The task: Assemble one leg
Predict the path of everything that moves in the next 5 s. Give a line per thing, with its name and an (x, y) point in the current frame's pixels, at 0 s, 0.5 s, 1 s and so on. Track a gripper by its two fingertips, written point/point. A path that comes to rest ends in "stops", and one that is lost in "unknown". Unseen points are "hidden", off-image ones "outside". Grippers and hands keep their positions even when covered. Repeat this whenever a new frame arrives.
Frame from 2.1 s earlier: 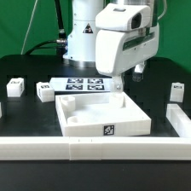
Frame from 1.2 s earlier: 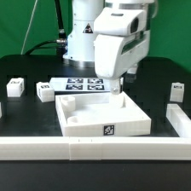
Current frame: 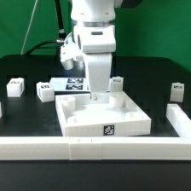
white square tabletop: (100, 114) (100, 114) (101, 114) (103, 115) (108, 116) (124, 120) (136, 124) stops
robot gripper: (95, 100)/(94, 87) (92, 102)/(92, 93) (91, 103)/(90, 99) (96, 103)/(95, 99) (102, 103)/(102, 100) (116, 107)/(116, 104) (127, 112)/(127, 106) (128, 117)/(125, 102) (125, 105)/(123, 91) (125, 87)/(127, 76) (122, 81)/(136, 70)

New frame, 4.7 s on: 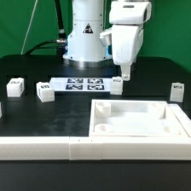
white table leg with tags: (177, 92) (177, 92) (177, 92) (177, 92) (177, 92) (177, 92) (177, 92) (177, 92) (177, 92) (177, 92) (172, 86)
robot gripper: (126, 80)/(131, 70) (119, 81)/(140, 70) (142, 78)/(177, 75) (152, 78)/(186, 77) (159, 78)/(189, 79) (160, 81)/(189, 81) (160, 85)/(189, 86) (160, 89)/(189, 90) (162, 89)/(189, 90) (167, 89)/(187, 90) (166, 85)/(180, 85)

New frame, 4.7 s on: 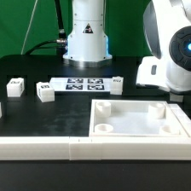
white table leg with tags: (177, 92) (170, 83) (162, 73) (155, 64) (146, 59) (149, 62) (159, 68) (161, 73) (171, 87) (173, 94) (171, 104)
robot gripper: (170, 89)/(184, 90) (163, 81)/(178, 82) (155, 73)/(171, 73) (146, 66)/(164, 65) (137, 61)/(155, 59) (139, 64)/(158, 62) (149, 70)/(169, 67) (150, 75)/(171, 71) (160, 89)/(183, 85) (161, 96)/(184, 92) (159, 106)/(182, 102)

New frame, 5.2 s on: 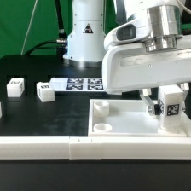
white square tabletop: (134, 123) (135, 123) (136, 124) (136, 124) (136, 124) (136, 124) (136, 124) (136, 124) (137, 124) stops
robot gripper: (158, 111)/(181, 107) (154, 112)/(186, 107) (151, 114)/(189, 107) (146, 105)/(189, 99) (145, 97)/(189, 92) (146, 98)/(189, 90) (153, 98)/(186, 92) (158, 98)/(180, 95) (157, 98)/(178, 98) (158, 96)/(174, 101) (158, 95)/(176, 102)

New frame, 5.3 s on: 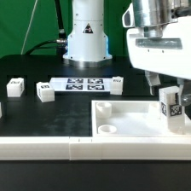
white square tabletop: (138, 124) (138, 124) (138, 124) (137, 124) (137, 124) (138, 124) (138, 124) (138, 124) (138, 124) (138, 124) (134, 124)
robot gripper: (156, 94)/(182, 104) (149, 99)/(189, 101) (152, 102)/(189, 98) (159, 102)/(186, 98) (158, 101)/(182, 101) (161, 99)/(179, 104) (167, 97)/(177, 106) (158, 97)/(184, 106) (151, 100)/(189, 101) (150, 101)/(189, 100) (159, 102)/(183, 102)

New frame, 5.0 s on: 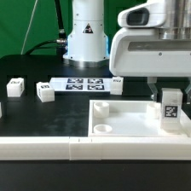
robot gripper: (159, 102)/(183, 102) (157, 101)/(178, 106) (164, 99)/(174, 108) (164, 98)/(176, 111) (156, 99)/(188, 111) (154, 102)/(189, 110) (156, 103)/(189, 106) (157, 102)/(184, 107) (161, 102)/(180, 108) (167, 101)/(178, 110) (158, 101)/(187, 111)

